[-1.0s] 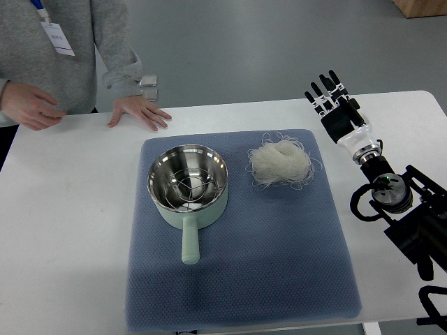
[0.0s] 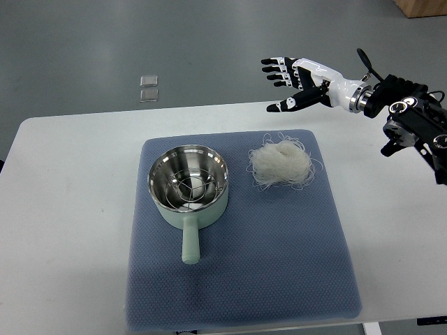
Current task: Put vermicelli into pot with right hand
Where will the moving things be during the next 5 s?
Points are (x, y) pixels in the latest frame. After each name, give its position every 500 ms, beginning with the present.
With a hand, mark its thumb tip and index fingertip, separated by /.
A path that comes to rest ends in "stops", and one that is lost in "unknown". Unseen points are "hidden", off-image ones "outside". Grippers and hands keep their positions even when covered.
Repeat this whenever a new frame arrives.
white vermicelli bundle: (281, 162) (281, 162) (281, 162) (281, 158) (279, 137) (278, 117) (220, 122) (173, 134) (172, 170) (184, 181) (185, 180)
black and white robot hand: (268, 109)/(263, 61) (301, 130)/(265, 93) (293, 161)/(261, 125) (293, 170)/(264, 134) (290, 146)/(265, 114) (287, 122)/(267, 94) (230, 127)/(203, 96) (183, 138)/(151, 107) (179, 171)/(147, 141) (207, 167)/(165, 127) (266, 110)/(244, 72)

